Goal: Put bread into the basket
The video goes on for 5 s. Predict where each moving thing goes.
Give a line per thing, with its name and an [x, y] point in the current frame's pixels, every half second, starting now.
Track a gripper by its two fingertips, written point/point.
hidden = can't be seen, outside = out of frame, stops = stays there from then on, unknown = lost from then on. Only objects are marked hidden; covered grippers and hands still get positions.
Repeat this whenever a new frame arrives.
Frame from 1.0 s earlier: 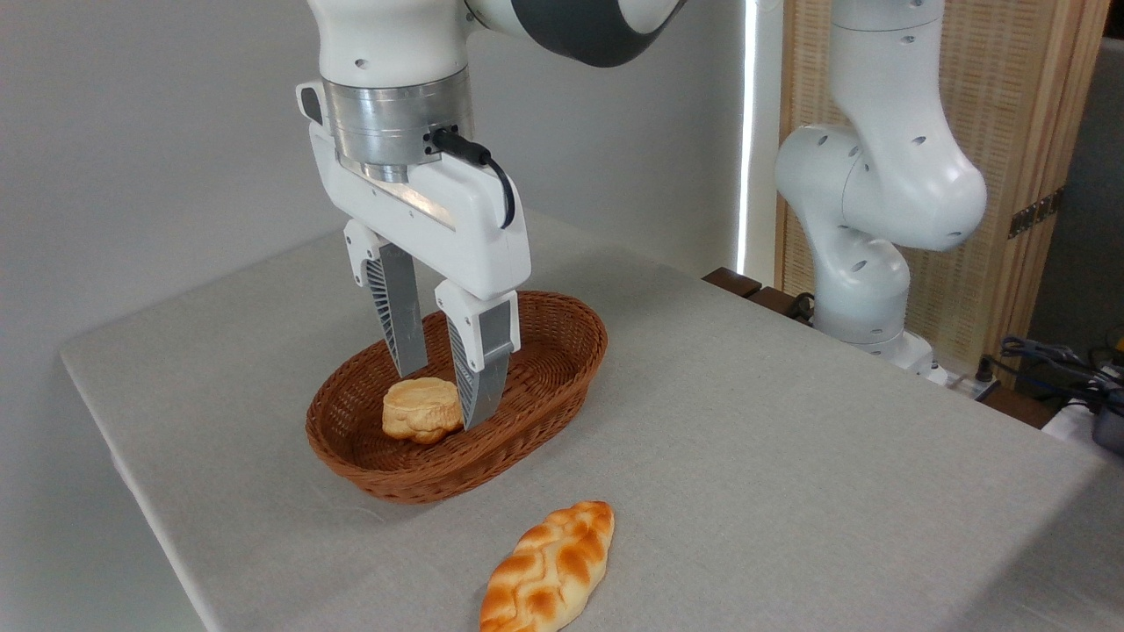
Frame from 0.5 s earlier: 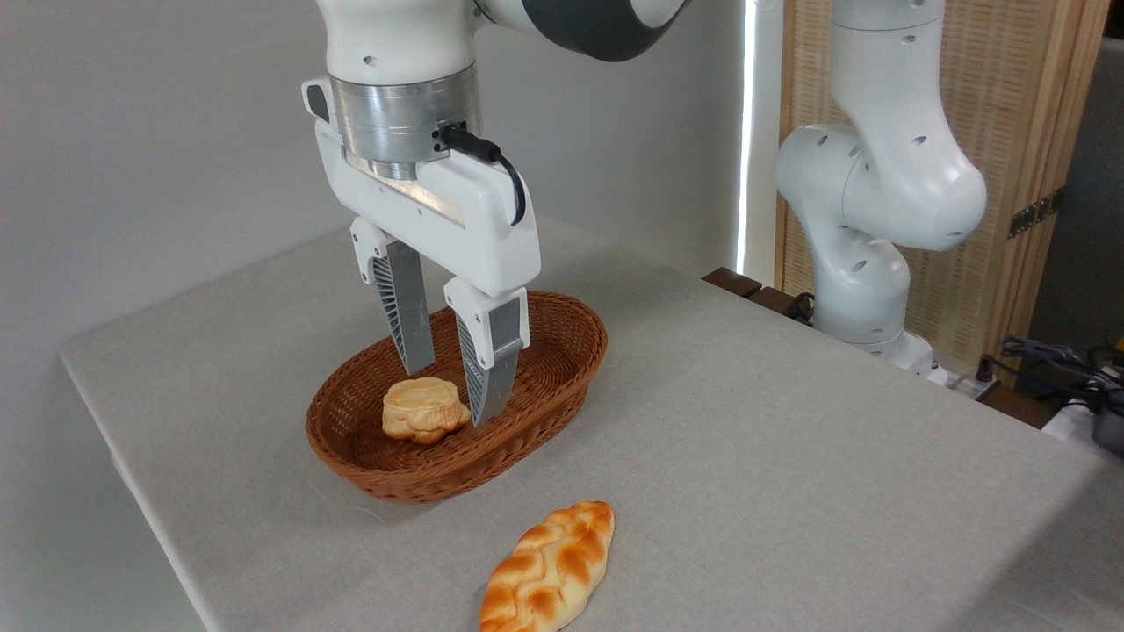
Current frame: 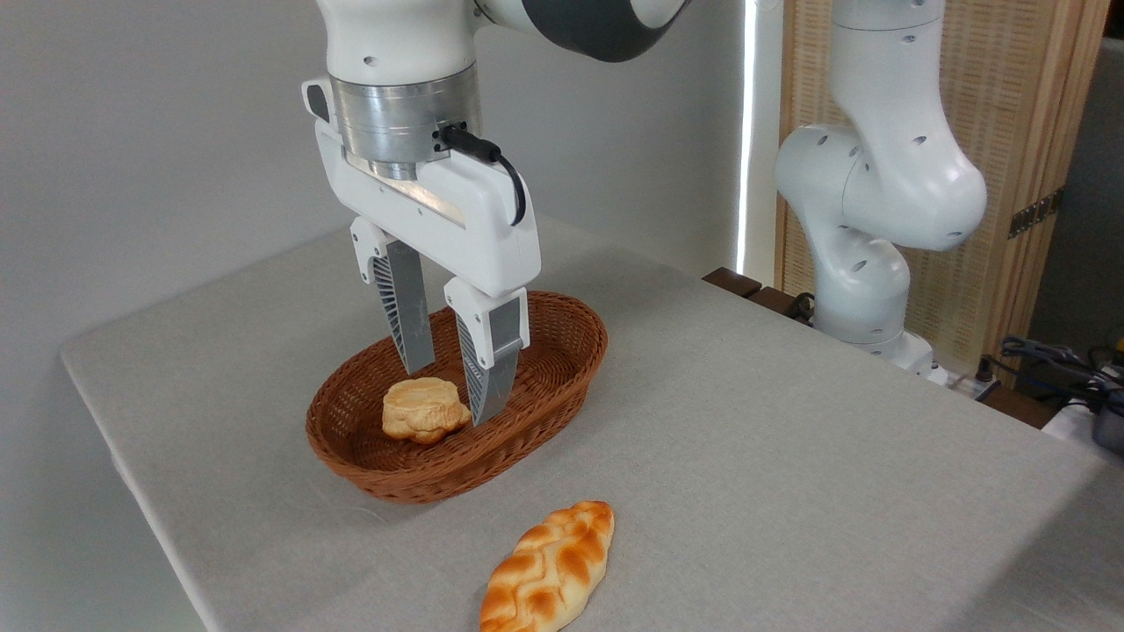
long braided bread: [546, 572] [546, 572] [546, 572] [546, 572] [542, 571] [522, 563] [513, 557] [486, 515] [441, 449] [414, 385] [457, 350]
two-finger robot gripper: [413, 372]/[481, 423] [423, 383]/[490, 437] [460, 427]/[529, 485] [505, 499]/[573, 558] [528, 555]/[589, 613] [507, 549]/[565, 607] [493, 548]/[537, 592] [464, 509]/[497, 542] [421, 441]/[449, 472] [395, 375]/[419, 403] [438, 345]/[459, 367]

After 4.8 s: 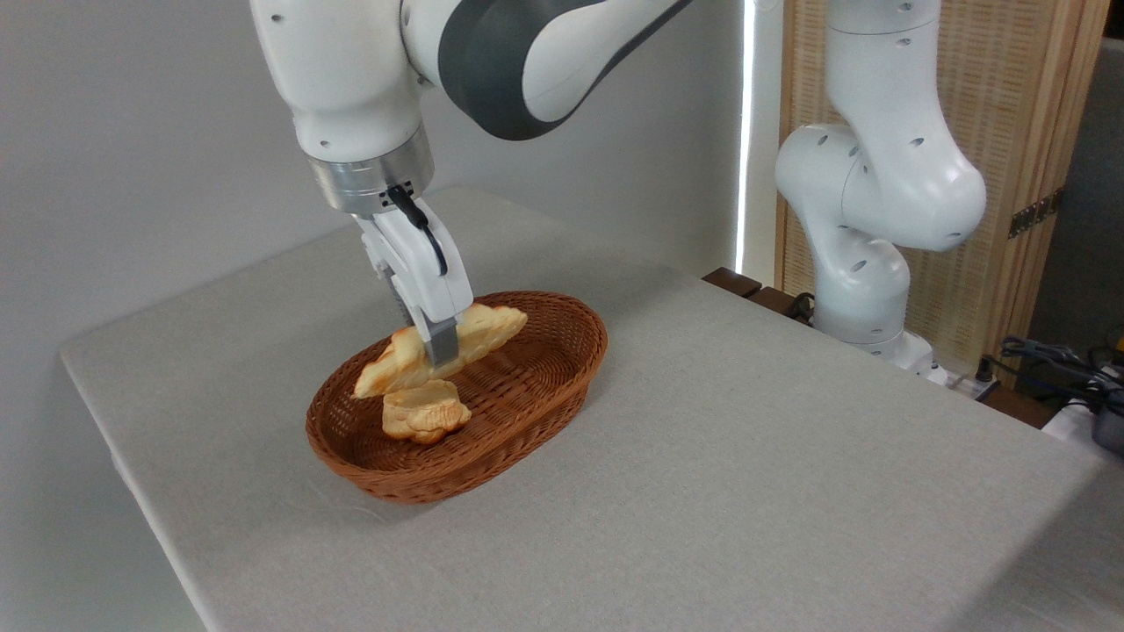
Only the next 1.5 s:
long braided bread: [441, 349] [481, 351] [494, 388] [506, 407]
two-finger robot gripper: [421, 342]/[443, 365] [462, 349]/[485, 370] [472, 356]/[501, 386] [427, 370]/[469, 420]

